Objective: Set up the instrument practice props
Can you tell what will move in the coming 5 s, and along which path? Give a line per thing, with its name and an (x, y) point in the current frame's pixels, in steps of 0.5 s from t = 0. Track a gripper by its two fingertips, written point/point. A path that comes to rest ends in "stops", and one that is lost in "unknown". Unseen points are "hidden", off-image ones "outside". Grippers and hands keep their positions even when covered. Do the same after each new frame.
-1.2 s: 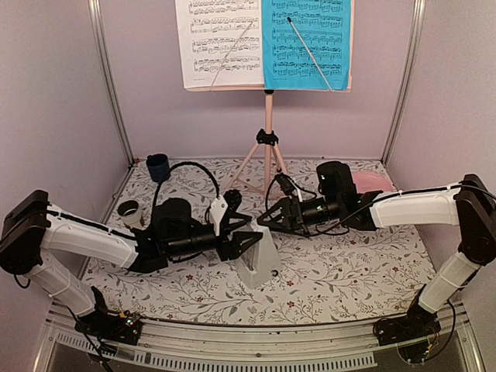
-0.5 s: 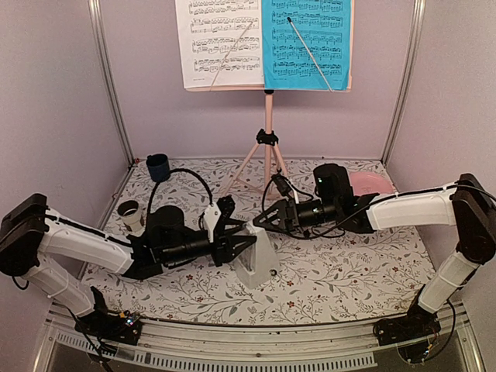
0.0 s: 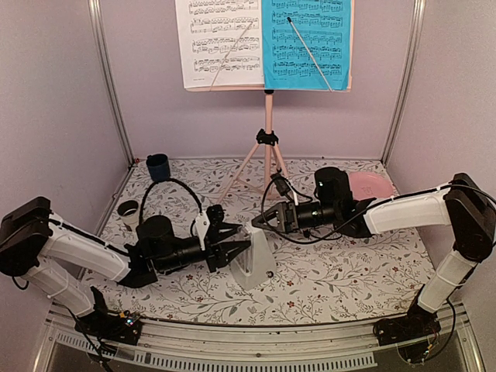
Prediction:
white metronome: (253, 258) (253, 258) (253, 258) (253, 258) (253, 258) (251, 257) (244, 253) (237, 243) stops
clear plastic metronome cover: (243, 251) (222, 229) (190, 239) (180, 257) stops
robot's left gripper: (242, 229)/(249, 243) (215, 197)/(223, 209) (186, 212)/(196, 215) (184, 233)/(195, 236) (181, 234)/(200, 238) (194, 223)/(207, 228) (206, 231)/(217, 237) (212, 246)/(220, 250) (214, 247)/(223, 251) (212, 242)/(222, 246) (212, 239)/(223, 243)
robot's right gripper: (255, 225)/(261, 227) (254, 224)/(261, 225) (248, 211)/(262, 211) (278, 233)/(286, 232) (275, 253)/(280, 252) (267, 263)/(271, 262) (264, 257)/(268, 257) (251, 240)/(255, 240) (252, 238)/(266, 235) (237, 228)/(254, 220) (234, 229)/(248, 222)

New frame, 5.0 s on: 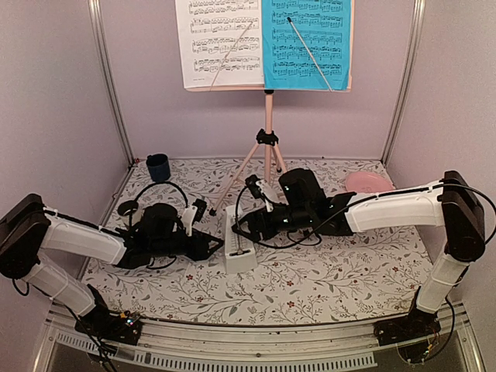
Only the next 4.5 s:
robot's left gripper: (212, 239)/(223, 243) (212, 239)/(223, 243) (212, 238)/(223, 242) (212, 237)/(223, 242) (212, 237)/(223, 241) (212, 237)/(223, 242) (205, 229)/(217, 234) (155, 199)/(169, 199) (146, 172)/(168, 170) (138, 188)/(161, 184)
robot's right gripper: (233, 229)/(248, 222) (237, 229)/(249, 223) (239, 228)/(248, 224) (238, 232)/(254, 225) (235, 230)/(254, 223) (246, 218)/(266, 213) (282, 220)/(301, 217) (328, 181)/(348, 183) (347, 169)/(365, 172) (358, 180)/(376, 184)

